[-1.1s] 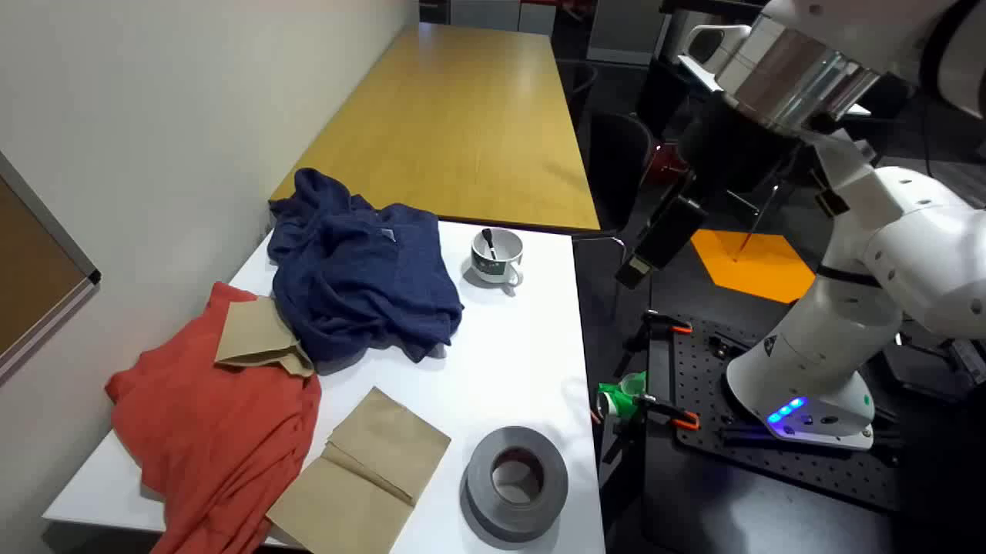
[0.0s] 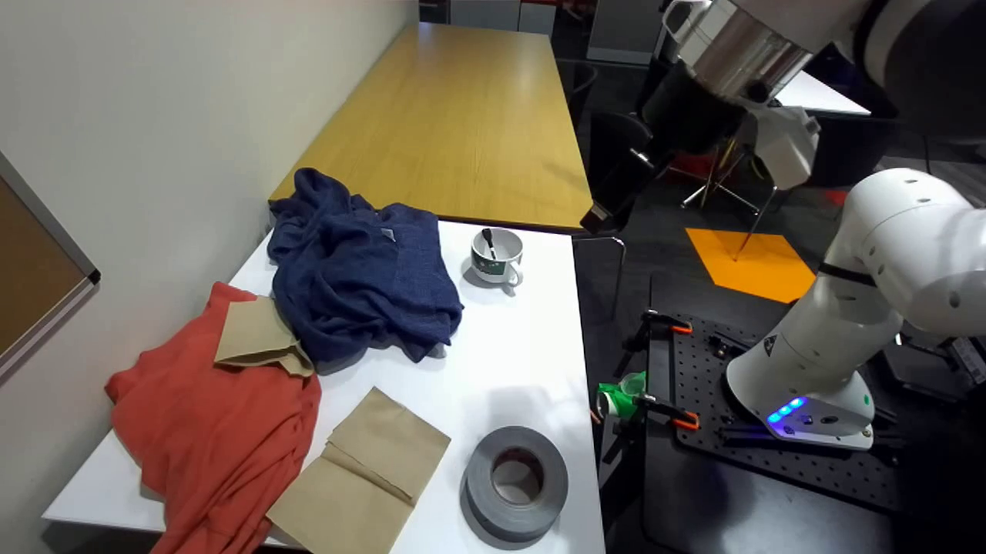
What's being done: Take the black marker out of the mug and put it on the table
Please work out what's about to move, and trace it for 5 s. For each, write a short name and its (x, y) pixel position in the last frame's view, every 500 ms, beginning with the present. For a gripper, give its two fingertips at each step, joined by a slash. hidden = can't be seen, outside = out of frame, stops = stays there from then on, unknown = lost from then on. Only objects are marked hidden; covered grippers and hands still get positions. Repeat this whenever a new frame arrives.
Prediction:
gripper: (617, 202)/(588, 228) (580, 174)/(543, 191) (565, 186)/(527, 201) (558, 195)/(521, 210) (557, 196)/(520, 211) (547, 210)/(511, 224) (534, 221)/(499, 234) (518, 232)/(497, 240) (511, 236)/(489, 244) (506, 241)/(485, 247) (502, 244)/(485, 249)

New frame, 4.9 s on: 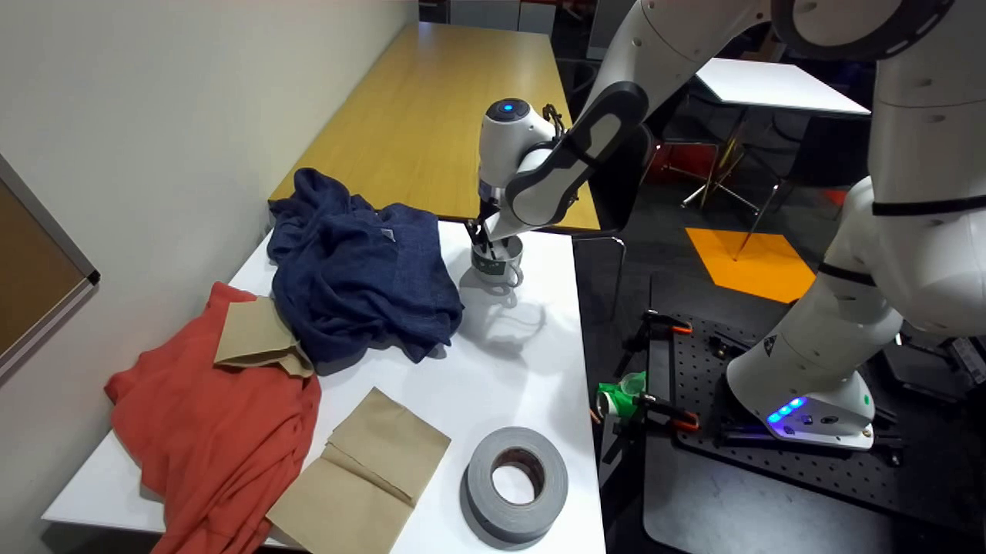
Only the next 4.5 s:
black marker: (490, 246) (490, 247) (492, 240) (494, 220) (496, 229) (505, 264) (513, 285) (520, 305) (515, 313) (510, 320)
gripper: (504, 243)/(484, 249) (495, 247)/(491, 248) (491, 235)/(486, 236) (492, 204)/(488, 206) (490, 212)/(486, 213) (494, 248)/(491, 251) (508, 279)/(506, 283) (509, 295)/(507, 299) (508, 291)/(499, 307) (507, 275)/(490, 306)

